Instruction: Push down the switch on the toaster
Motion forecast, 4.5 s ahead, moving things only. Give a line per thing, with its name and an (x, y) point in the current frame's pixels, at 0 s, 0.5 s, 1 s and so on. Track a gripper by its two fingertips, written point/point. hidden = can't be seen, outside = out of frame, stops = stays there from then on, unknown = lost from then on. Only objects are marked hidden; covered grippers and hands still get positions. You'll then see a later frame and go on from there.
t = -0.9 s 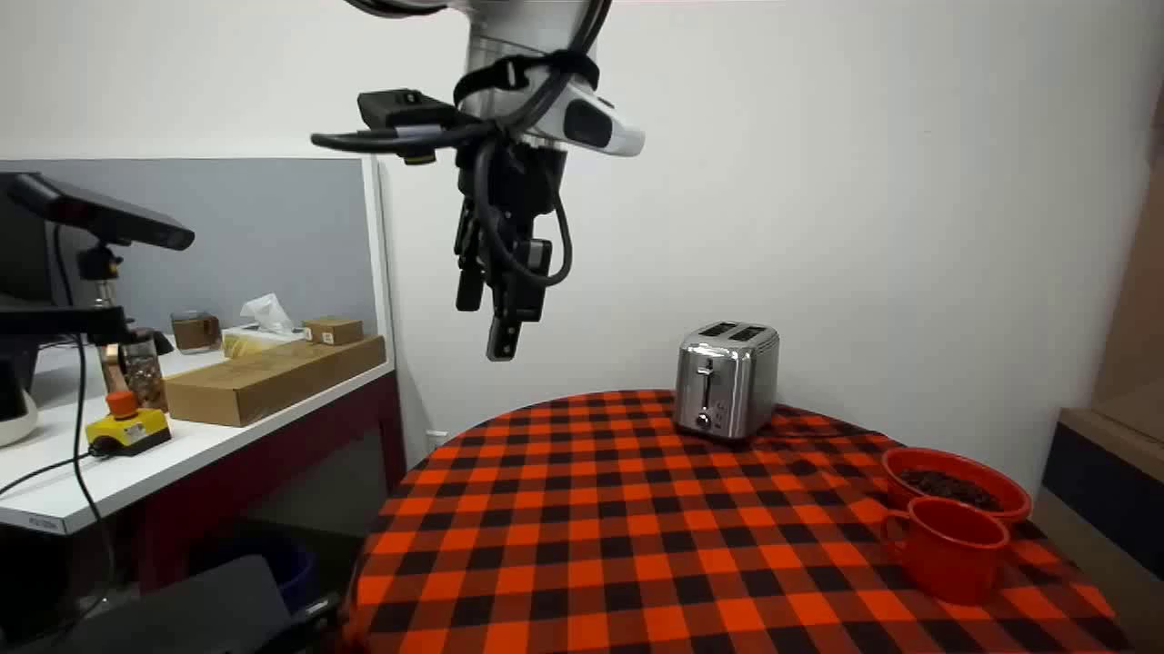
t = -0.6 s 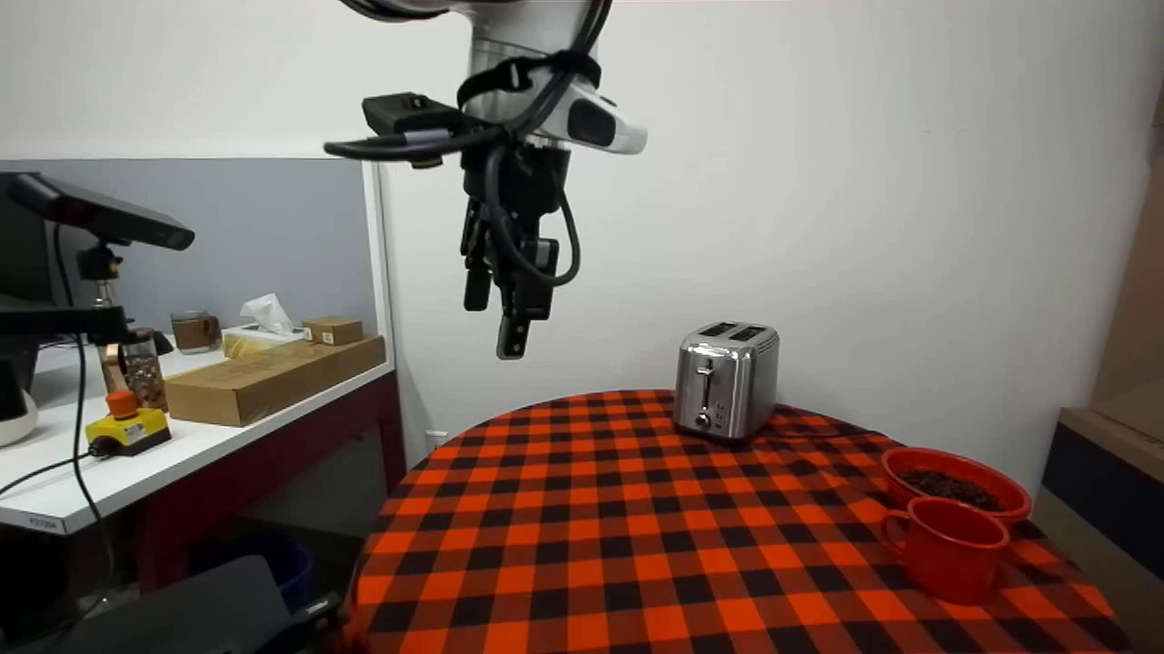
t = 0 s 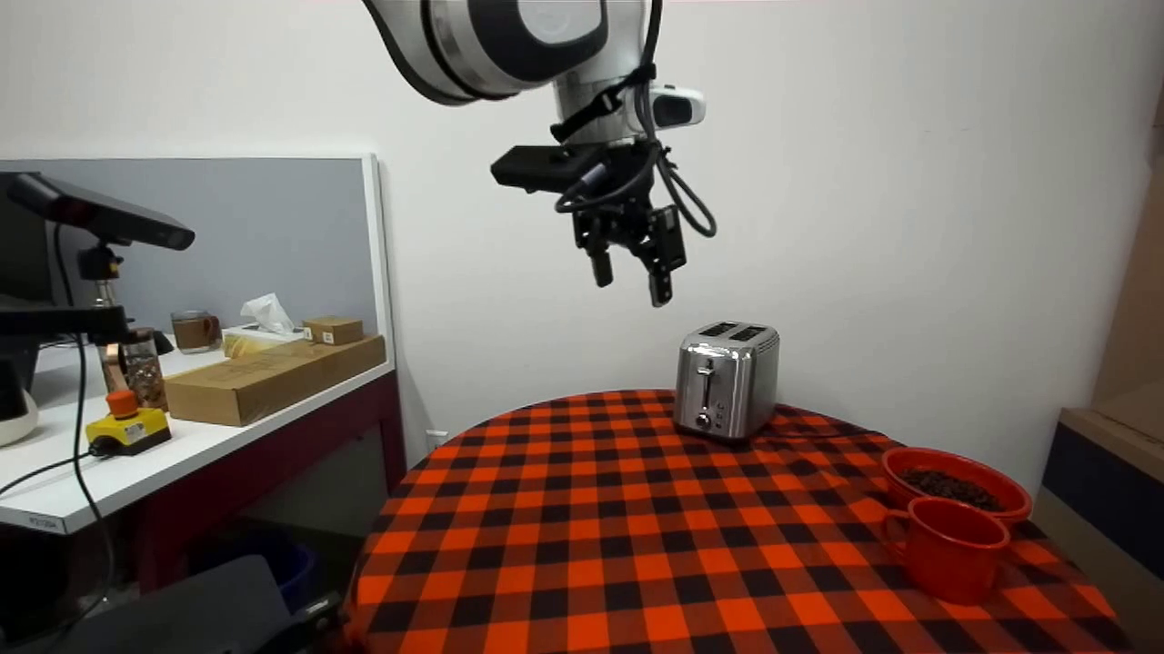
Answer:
black toaster lever: (704, 371) (704, 371) (704, 371) (704, 371) (704, 371) (704, 371) (704, 373) (703, 381) (701, 404) (700, 405)
gripper: (662, 304)/(610, 286) (759, 261)/(706, 258) (729, 297)/(686, 289) (709, 324)/(676, 320) (707, 326)/(699, 324) (699, 345)/(698, 345) (705, 364)/(703, 363) (700, 381)/(699, 381) (697, 407)/(697, 407) (692, 408)/(686, 404)

